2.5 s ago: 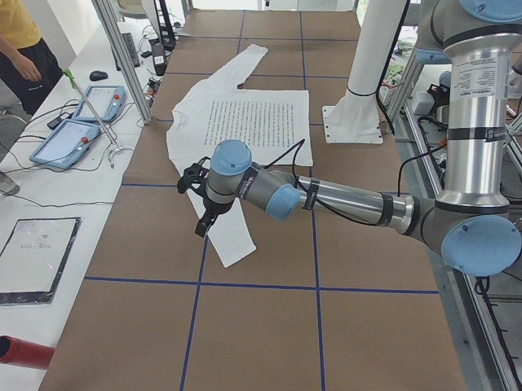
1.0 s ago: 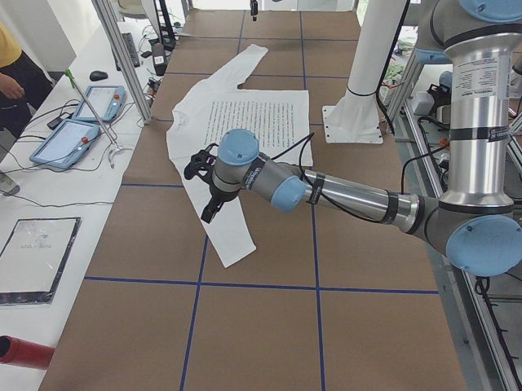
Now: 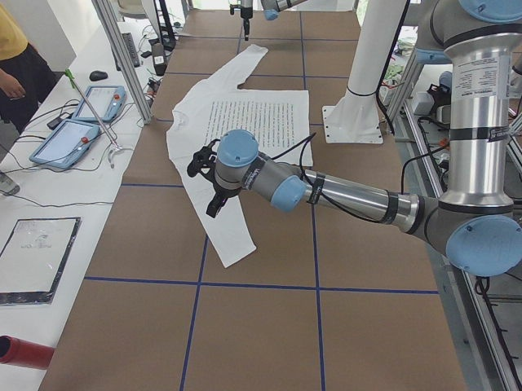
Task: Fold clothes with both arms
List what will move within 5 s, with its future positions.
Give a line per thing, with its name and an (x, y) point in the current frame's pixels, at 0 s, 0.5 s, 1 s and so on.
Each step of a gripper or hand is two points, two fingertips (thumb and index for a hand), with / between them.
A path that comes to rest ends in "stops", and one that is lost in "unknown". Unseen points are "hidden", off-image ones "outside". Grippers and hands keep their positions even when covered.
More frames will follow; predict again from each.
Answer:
hand on the left: (23, 90)/(22, 96) (52, 62)/(49, 68) (57, 63)/(56, 69) (63, 65)/(65, 70) (69, 63)/(74, 68) (74, 57)/(79, 63) (79, 51)/(84, 58) (82, 48)/(87, 54) stops
hand on the right: outside (50, 37)/(54, 42) (53, 39)/(57, 44) (60, 38)/(64, 43) (69, 33)/(74, 38) (78, 28)/(83, 32) (87, 23)/(93, 26) (92, 20)/(100, 23) stops
robot's right gripper: (247, 42)/(246, 38) (252, 45)/(251, 41) (254, 46)/(253, 42) (254, 47)/(254, 43) (254, 47)/(254, 44) (254, 48)/(254, 45) (251, 46)/(251, 46) (245, 49)/(245, 49) (228, 75)/(228, 75) (218, 100)/(218, 100) (231, 124)/(231, 124)

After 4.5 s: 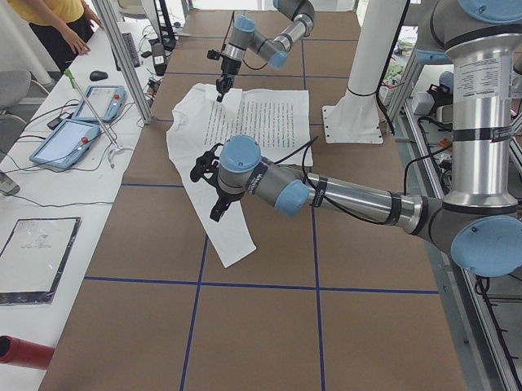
robot's left gripper: (219, 215)/(234, 192) (219, 215)/(234, 192) (219, 216)/(234, 193) (219, 216)/(234, 192) (222, 216)/(235, 193) (221, 231)/(235, 210) (225, 249)/(234, 225) (222, 258)/(231, 235) (214, 261)/(222, 241) (218, 266)/(225, 249) (223, 270)/(229, 253)
robot's right gripper: (219, 103)/(219, 103) (232, 125)/(232, 125) (231, 128)/(231, 128) (223, 126)/(231, 124) (222, 106)/(232, 106) (235, 73)/(243, 73) (242, 53)/(248, 52) (247, 46)/(253, 45) stops

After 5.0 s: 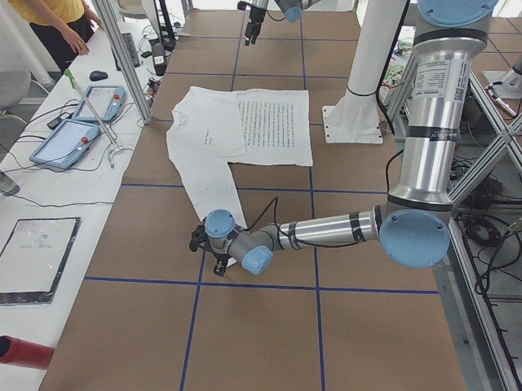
white long-sleeved shirt with printed text: (232, 144) (232, 144) (232, 144) (232, 143) (233, 141) (233, 139) (236, 134) (239, 127) stops
robot's left gripper: (223, 270)/(229, 253) (224, 269)/(230, 254) (225, 268)/(229, 256) (227, 265)/(228, 261) (230, 254)/(230, 253) (229, 200)/(229, 200) (235, 131)/(235, 130) (247, 87)/(247, 87) (250, 79)/(250, 79) (253, 81)/(253, 80) (253, 82)/(253, 75)

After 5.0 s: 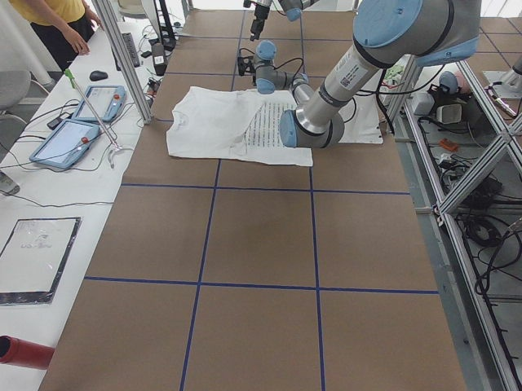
robot's left gripper: (253, 82)/(253, 76) (251, 96)/(251, 81) (243, 114)/(246, 99) (243, 121)/(247, 106) (243, 122)/(247, 106) (244, 124)/(247, 108) (245, 124)/(248, 108) (245, 124)/(248, 108) (245, 124)/(248, 108) (250, 125)/(251, 108) (271, 143)/(269, 127)
robot's right gripper: (252, 43)/(256, 41) (255, 57)/(260, 56) (275, 75)/(282, 73) (294, 88)/(302, 85) (301, 91)/(309, 89) stops

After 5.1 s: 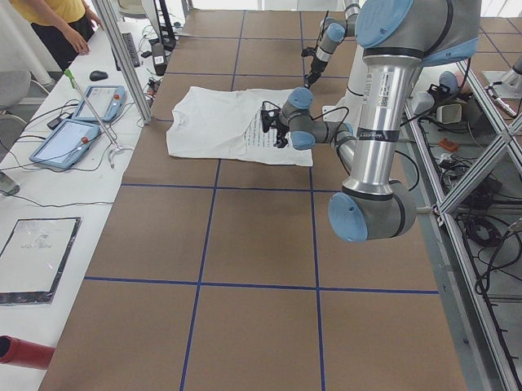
white long-sleeved shirt with printed text: (240, 125) (240, 125) (240, 125) (240, 125) (240, 125) (240, 125) (240, 124) (242, 123) (243, 123) (239, 122) (228, 122)
robot's left gripper: (275, 145)/(272, 129) (293, 158)/(287, 144) (304, 167)/(297, 154) (308, 168)/(302, 157) (310, 168)/(305, 158) (309, 160)/(309, 159) (311, 151)/(311, 151) (316, 146)/(316, 146) (318, 139)/(318, 139) (297, 122)/(297, 122) (252, 116)/(252, 116)
robot's right gripper: (305, 91)/(306, 91) (305, 91)/(306, 91) (305, 91)/(305, 91) (304, 91)/(305, 91) (304, 91)/(304, 91) (304, 91)/(304, 91) (304, 87)/(304, 87) (306, 85)/(306, 85) (309, 81)/(310, 81) (294, 75)/(294, 75) (262, 70)/(262, 70)

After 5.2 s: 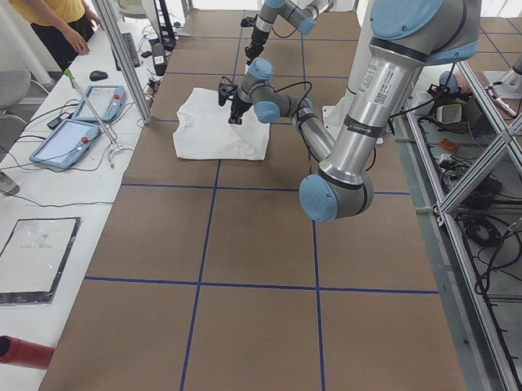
white long-sleeved shirt with printed text: (223, 122) (220, 122) (216, 122) (213, 122) stops
robot's left gripper: (230, 122)/(230, 122) (202, 132)/(202, 132) (187, 140)/(187, 140) (180, 144)/(180, 144) (180, 149)/(180, 149) (180, 152)/(180, 152) (180, 155)/(180, 154) (180, 157)/(180, 151) (178, 155)/(178, 147) stops
robot's right gripper: (249, 67)/(249, 67) (223, 68)/(224, 68) (207, 74)/(207, 73) (200, 77)/(201, 77) (201, 81)/(201, 80) (200, 82)/(200, 82) (200, 82)/(200, 82) (195, 82)/(203, 80) (214, 83)/(222, 81) (236, 85)/(244, 84) (241, 88)/(249, 87)

